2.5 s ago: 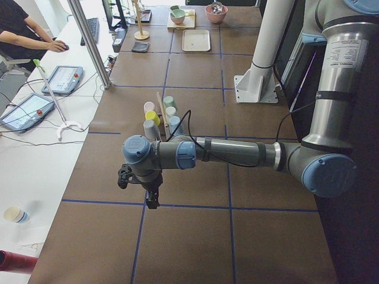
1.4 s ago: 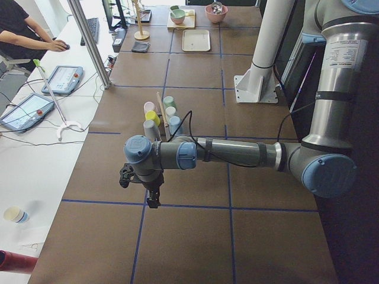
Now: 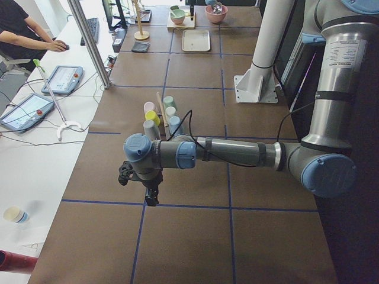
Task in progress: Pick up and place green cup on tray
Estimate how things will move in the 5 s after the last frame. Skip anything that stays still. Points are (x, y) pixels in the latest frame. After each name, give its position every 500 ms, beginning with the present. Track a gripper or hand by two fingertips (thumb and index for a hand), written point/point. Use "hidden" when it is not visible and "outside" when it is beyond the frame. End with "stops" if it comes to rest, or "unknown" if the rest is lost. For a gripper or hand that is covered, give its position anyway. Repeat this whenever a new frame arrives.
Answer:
cream tray: (196, 40) (196, 40) (196, 40) (196, 40) (196, 41) (195, 42) (193, 45) (189, 55) (185, 65) (185, 79) (185, 87)
hand on the right: (52, 43)/(57, 45) (52, 43)/(57, 45) (52, 43)/(57, 45) (52, 43)/(57, 45) (52, 43)/(57, 45) (52, 43)/(57, 45) (52, 42)/(56, 44) (50, 37)/(54, 39) (51, 34)/(56, 35) (67, 36)/(72, 33) (74, 37)/(81, 33)
robot's right gripper: (192, 21)/(192, 17) (195, 28)/(195, 23) (196, 32)/(196, 27) (197, 33)/(197, 29) (197, 34)/(197, 31) (196, 33)/(196, 33) (193, 33)/(193, 33) (188, 39)/(188, 39) (185, 53)/(185, 53) (186, 68)/(186, 67) (188, 74)/(189, 74)

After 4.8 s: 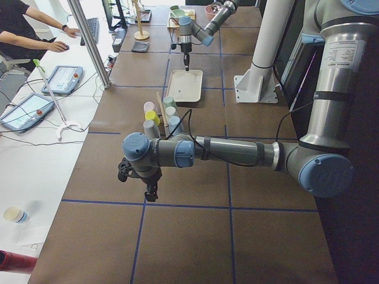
robot's left gripper: (156, 197)/(160, 177) (156, 196)/(159, 176) (155, 175)/(161, 157) (163, 135)/(172, 121) (172, 110)/(184, 101) (171, 98)/(184, 95) (177, 94)/(190, 94) (177, 88)/(190, 95) (173, 87)/(186, 96) (171, 86)/(184, 95) (171, 91)/(184, 98)
robot's right gripper: (187, 72)/(187, 72) (188, 74)/(189, 74) (185, 68)/(187, 66) (180, 59)/(183, 57) stops

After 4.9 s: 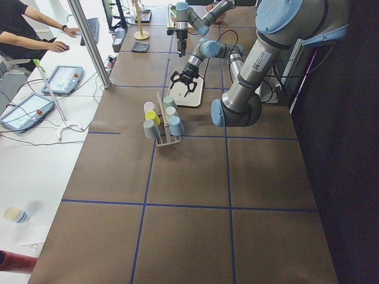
robot's left gripper: (171, 90)/(184, 98) (169, 91)/(181, 98) (167, 93)/(179, 100) (166, 97)/(178, 104) (166, 100)/(177, 106) (166, 102)/(177, 107) (165, 101)/(176, 107) (165, 104)/(175, 110) (164, 104)/(175, 110) (164, 104)/(174, 110) (164, 104)/(172, 108)

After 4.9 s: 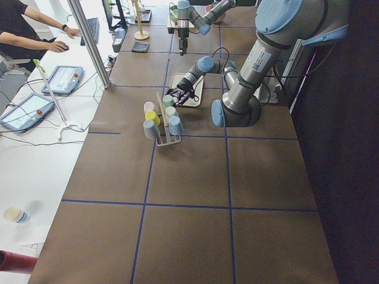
green cup: (169, 102) (169, 96) (169, 91) (170, 86) (170, 81) (170, 77) (172, 76) (174, 75) (176, 76) (178, 76) (180, 77)
hand on the left: (62, 43)/(67, 47) (61, 43)/(67, 47) (61, 43)/(67, 47) (61, 42)/(67, 44) (61, 40)/(66, 40) (62, 39)/(65, 36) (65, 39)/(70, 35) (70, 39)/(75, 35) (66, 41)/(72, 41) (61, 43)/(66, 47) (61, 43)/(66, 47)
hand on the right: (73, 38)/(81, 34) (73, 38)/(81, 34) (73, 38)/(81, 33) (73, 37)/(80, 33) (72, 37)/(79, 33) (72, 36)/(78, 34) (72, 36)/(78, 34) (72, 36)/(78, 34) (64, 37)/(69, 36) (54, 37)/(58, 39) (53, 40)/(57, 42)
robot's left gripper: (164, 104)/(172, 108) (163, 99)/(171, 104) (164, 92)/(173, 97) (166, 80)/(175, 87) (167, 75)/(175, 82) (166, 73)/(174, 78) (166, 76)/(173, 77) (170, 78)/(177, 76) (172, 77)/(178, 74) (174, 78)/(180, 76) (177, 79)/(183, 76)

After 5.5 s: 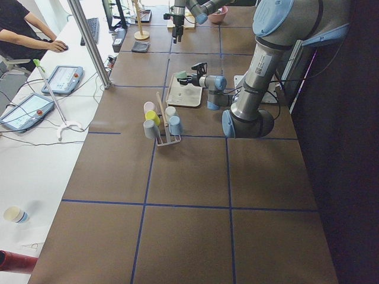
robot's left gripper: (178, 80)/(184, 77) (178, 80)/(185, 76) (178, 80)/(185, 77) (178, 80)/(184, 77) (177, 81)/(185, 78) (177, 81)/(185, 78) (177, 81)/(185, 78) (177, 76)/(186, 72) (168, 69)/(178, 66) (151, 76)/(161, 72) (135, 93)/(147, 87)
robot's right gripper: (175, 45)/(179, 43) (174, 37)/(179, 34) (175, 36)/(179, 34) (175, 36)/(179, 34) (175, 36)/(179, 33) (176, 36)/(179, 33) (176, 36)/(180, 33) (176, 36)/(180, 33) (176, 36)/(180, 33) (175, 35)/(179, 32) (173, 33)/(178, 31)

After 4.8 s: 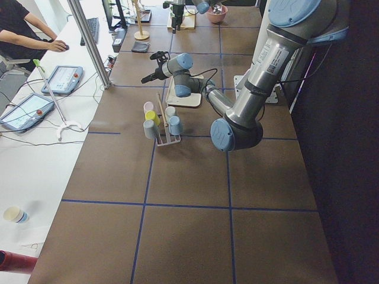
robot's left gripper: (143, 82)/(153, 78) (129, 109)/(139, 100) (132, 152)/(138, 137) (140, 183)/(146, 166) (150, 194)/(154, 174) (161, 199)/(164, 179) (166, 200)/(168, 179) (176, 200)/(178, 179) stops
robot's right gripper: (174, 35)/(178, 32) (173, 31)/(177, 28) (175, 24)/(177, 20) (180, 15)/(181, 10) (186, 8)/(186, 2) (192, 6)/(191, 1) stops

